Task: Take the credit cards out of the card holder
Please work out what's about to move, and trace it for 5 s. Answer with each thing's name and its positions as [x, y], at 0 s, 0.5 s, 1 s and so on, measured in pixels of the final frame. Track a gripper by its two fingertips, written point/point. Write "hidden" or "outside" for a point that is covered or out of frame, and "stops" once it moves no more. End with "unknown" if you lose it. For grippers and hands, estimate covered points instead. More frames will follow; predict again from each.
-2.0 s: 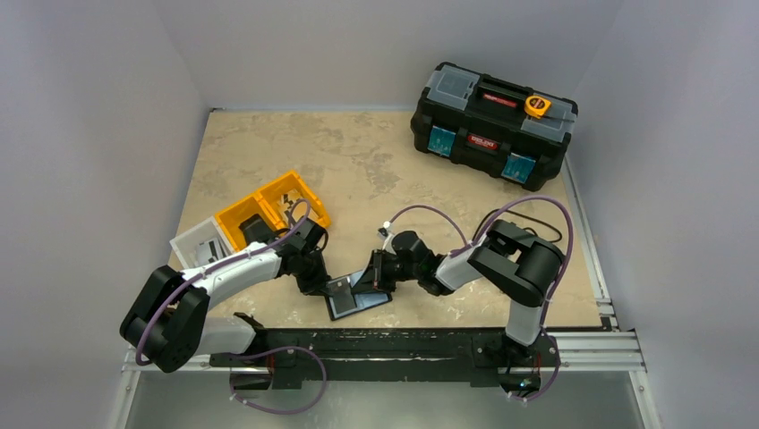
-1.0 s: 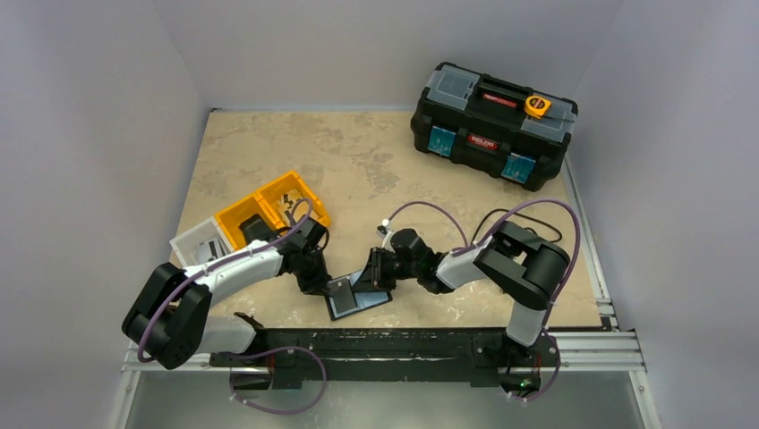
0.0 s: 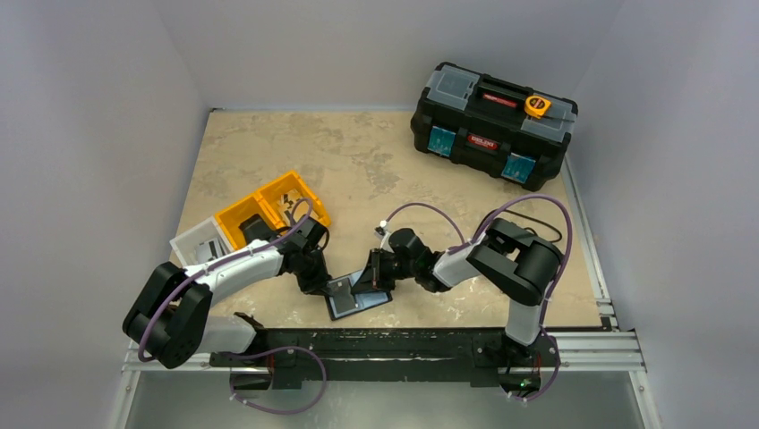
black credit card: [343, 295] [343, 295] [343, 295] [342, 296] [342, 296] [341, 297] [343, 297] [347, 296] [353, 295] [354, 295] [360, 291]
robot's right gripper: [351, 291]/[352, 291] [353, 290]/[354, 290] [353, 290]/[356, 291] [350, 290]/[352, 291] [350, 291]/[351, 291] [350, 291]/[352, 291] [353, 292]/[354, 292] [355, 291]/[356, 292] [362, 290]/[365, 291] [356, 291]/[360, 292] [366, 286]/[367, 286]

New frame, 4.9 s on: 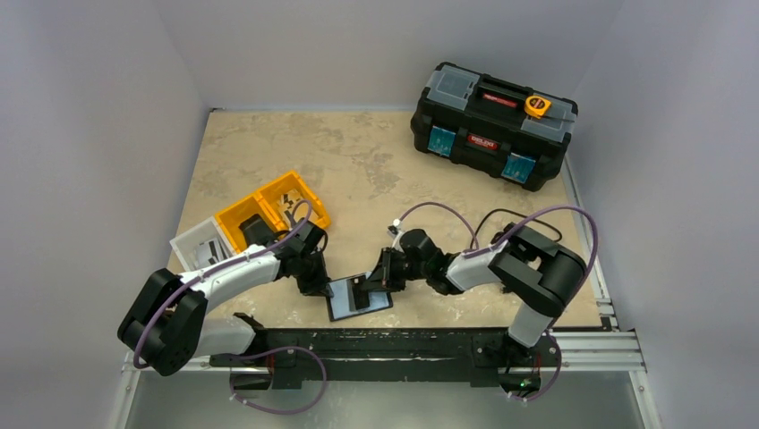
black credit card: [358, 293] [357, 277] [354, 261] [347, 254] [332, 253] [271, 240] [261, 237] [260, 236] hidden hidden hidden
robot's left gripper: [330, 293]/[331, 293] [323, 291]/[326, 290] [321, 260]/[340, 253] [340, 256]/[348, 252] [337, 255]/[337, 255] [258, 241]/[259, 241] [247, 228]/[248, 228] [244, 229]/[253, 225] [262, 233]/[280, 224] [293, 270]/[309, 263] [293, 278]/[308, 269]
robot's right gripper: [362, 287]/[363, 288] [375, 281]/[376, 282] [362, 258]/[363, 258] [349, 249]/[349, 249] [346, 246]/[361, 251] [361, 249]/[382, 250] [369, 254]/[390, 254] [371, 254]/[393, 254] [355, 274]/[382, 269] [330, 305]/[356, 294] [332, 303]/[354, 294]

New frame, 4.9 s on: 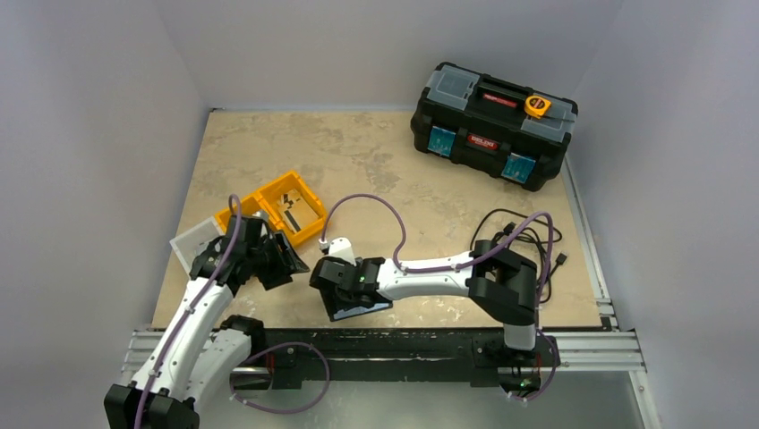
robot's left gripper: [292, 278]/[307, 268] [295, 280]/[310, 271] [310, 288]/[316, 284] [319, 303]/[325, 300] [321, 302]/[327, 300] [325, 297]/[330, 296] [332, 296]/[332, 296] stops
robot's right gripper: [332, 304]/[356, 294] [339, 303]/[350, 298] [346, 300]/[350, 299] [348, 299]/[350, 299] [348, 299]/[350, 298] [348, 299]/[350, 299] [348, 296]/[358, 294] [348, 291]/[361, 287] [341, 304]/[364, 295] [328, 317]/[345, 305] [337, 312]/[349, 303]

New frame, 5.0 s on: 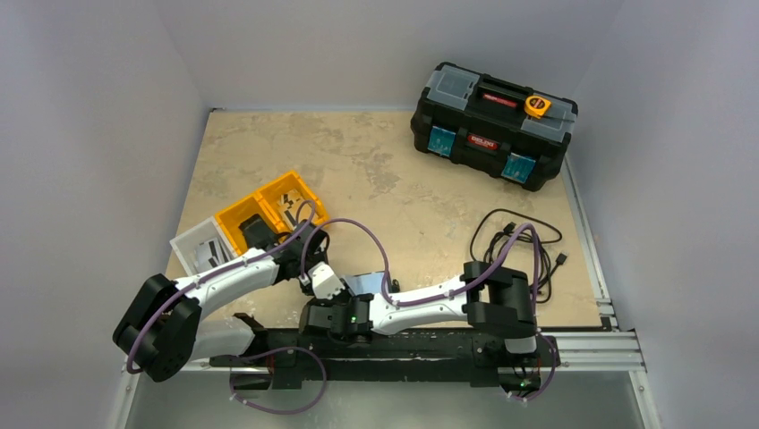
robot's left gripper: [335, 293]/[336, 293] [335, 293]/[335, 293] [335, 294]/[335, 294] [334, 295]/[335, 294] [330, 283]/[337, 281] [326, 281]/[330, 280] [349, 289]/[350, 289] [376, 281]/[378, 281] [360, 267]/[363, 267] [334, 294]/[337, 293] [341, 295]/[343, 295]
robot's right gripper: [337, 311]/[348, 302] [337, 308]/[347, 300] [338, 309]/[345, 303] [340, 308]/[342, 307] [344, 303]/[346, 302] [368, 290]/[370, 290] [385, 294]/[386, 294] [381, 288]/[393, 288] [361, 300]/[372, 297] [358, 294]/[369, 292] [355, 298]/[367, 296]

